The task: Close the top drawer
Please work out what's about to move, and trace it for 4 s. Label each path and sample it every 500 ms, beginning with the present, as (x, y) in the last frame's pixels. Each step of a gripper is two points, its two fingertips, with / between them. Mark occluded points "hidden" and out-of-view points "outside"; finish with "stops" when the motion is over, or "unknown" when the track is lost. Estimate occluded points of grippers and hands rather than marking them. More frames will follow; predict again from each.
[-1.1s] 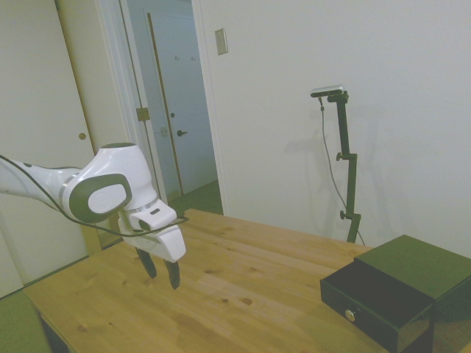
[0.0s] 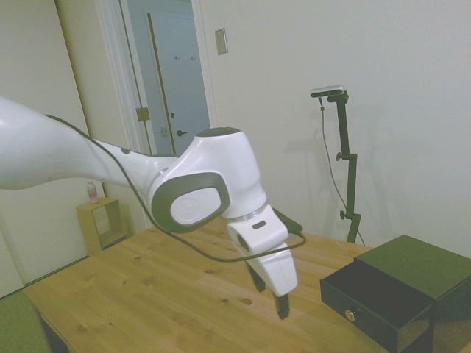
black drawer with gold knob: (379, 302) (379, 302) (379, 302) (379, 302) (382, 299) (392, 290) (404, 282) (411, 278) (413, 277)
gripper: (281, 313)/(261, 288) (315, 309)/(292, 286) (313, 305)/(298, 290) (322, 311)/(314, 302) (334, 296)/(334, 296) (350, 290)/(350, 290) (366, 283)/(366, 283) (379, 280)/(379, 280) (368, 273)/(368, 273)

